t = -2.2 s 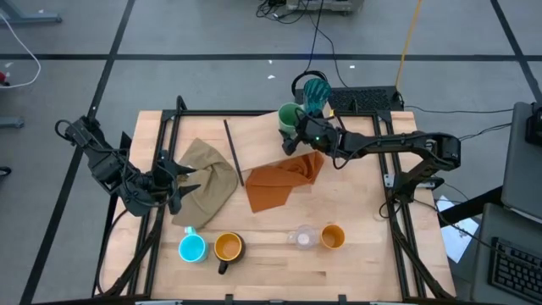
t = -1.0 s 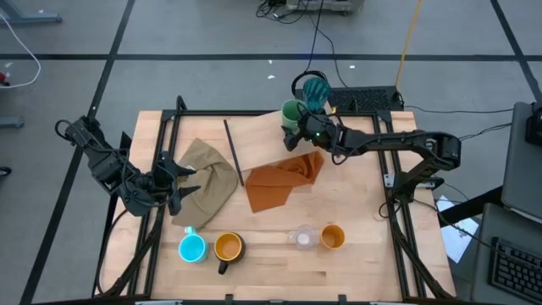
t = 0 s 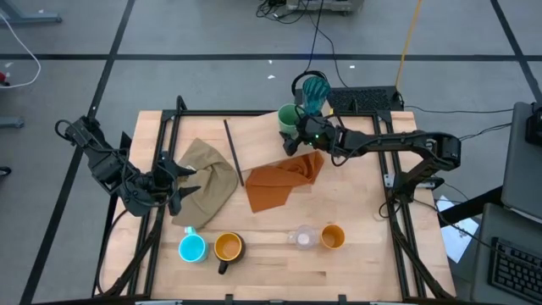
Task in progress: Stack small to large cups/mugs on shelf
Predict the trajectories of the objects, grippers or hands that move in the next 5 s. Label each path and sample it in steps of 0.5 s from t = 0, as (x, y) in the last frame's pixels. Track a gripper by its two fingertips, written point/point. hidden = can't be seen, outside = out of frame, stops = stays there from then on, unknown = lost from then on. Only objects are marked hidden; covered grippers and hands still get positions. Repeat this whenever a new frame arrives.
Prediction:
green plastic cup: (290, 120) (283, 117) (275, 111) stops
robot's left gripper: (198, 173)/(202, 187) (198, 173)/(202, 187) (198, 173)/(202, 187) (198, 171)/(202, 185) (198, 167)/(203, 181) (199, 167)/(204, 180) (202, 169)/(207, 183) (204, 166)/(210, 179) (206, 168)/(212, 181) (206, 169)/(212, 182) (221, 190)/(222, 205)
robot's right gripper: (280, 131)/(293, 119) (280, 135)/(293, 123) (279, 136)/(292, 124) (281, 146)/(293, 131) (321, 185)/(319, 160) (342, 208)/(336, 186) (362, 195)/(356, 173) (367, 189)/(363, 166) (342, 187)/(342, 168) (337, 192)/(337, 172) (335, 193)/(335, 174)

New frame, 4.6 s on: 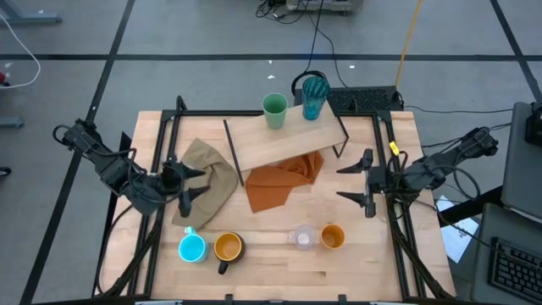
robot's left gripper: (208, 173)/(212, 187) (226, 193)/(226, 208) (230, 212)/(230, 226) (225, 228)/(226, 241) (220, 229)/(223, 241) (221, 228)/(224, 242) (224, 226)/(227, 240) stops

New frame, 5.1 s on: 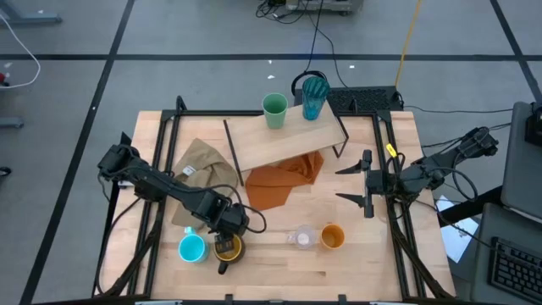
black mug with yellow interior: (229, 249) (227, 251) (225, 247) (224, 236) (223, 225) (225, 211) (233, 186) (237, 154) (238, 126) (239, 112) (241, 112)
robot's left gripper: (227, 223)/(230, 236) (227, 233)/(227, 234) (226, 233)/(226, 234) (226, 215)/(226, 215) (222, 201)/(222, 202) (224, 191)/(224, 192) (235, 165)/(234, 166) (234, 133)/(234, 133) (234, 104)/(234, 104) (231, 93)/(232, 94) (233, 95)/(234, 95)

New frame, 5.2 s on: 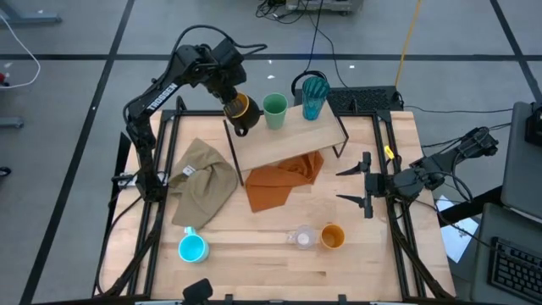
black mug with yellow interior: (242, 113) (244, 115) (245, 117) (243, 119) (244, 121) (246, 122) stops
robot's left gripper: (234, 96)/(234, 96) (238, 100)/(238, 100) (238, 100)/(238, 100) (237, 102)/(237, 102) (238, 104)/(239, 104) (239, 105)/(239, 105) (239, 104)/(239, 104) (239, 107)/(239, 108) stops

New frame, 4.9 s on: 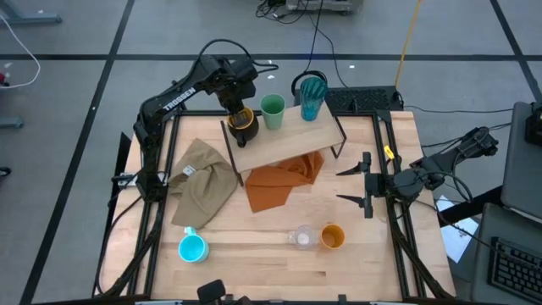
robot's left gripper: (237, 108)/(238, 110) (238, 109)/(238, 111) (239, 105)/(240, 107) (240, 106)/(241, 108) (240, 105)/(241, 107) (240, 106)/(241, 108) (238, 110)/(238, 112) (237, 108)/(240, 116) (237, 104)/(242, 113) (238, 98)/(242, 109) (208, 105)/(210, 119)

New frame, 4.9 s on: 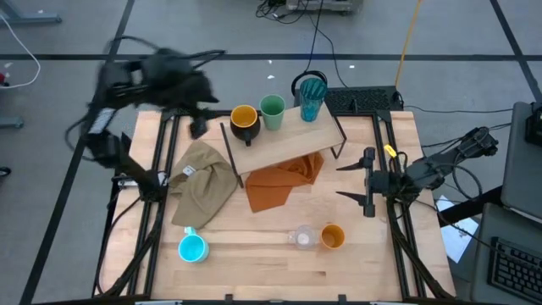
robot's left gripper: (218, 102)/(221, 115) (162, 108)/(163, 124) (121, 126)/(125, 138) (134, 155)/(138, 167) (140, 172)/(144, 184) (149, 172)/(153, 182) (148, 170)/(152, 180) stops
robot's right gripper: (336, 191)/(336, 171) (345, 182)/(346, 161) (352, 178)/(353, 157) (350, 180)/(351, 160) (342, 189)/(342, 169) (334, 190)/(335, 172) (334, 202)/(334, 186) (339, 219)/(340, 206) (334, 230)/(333, 219) (337, 231)/(339, 218) (337, 233)/(340, 220)

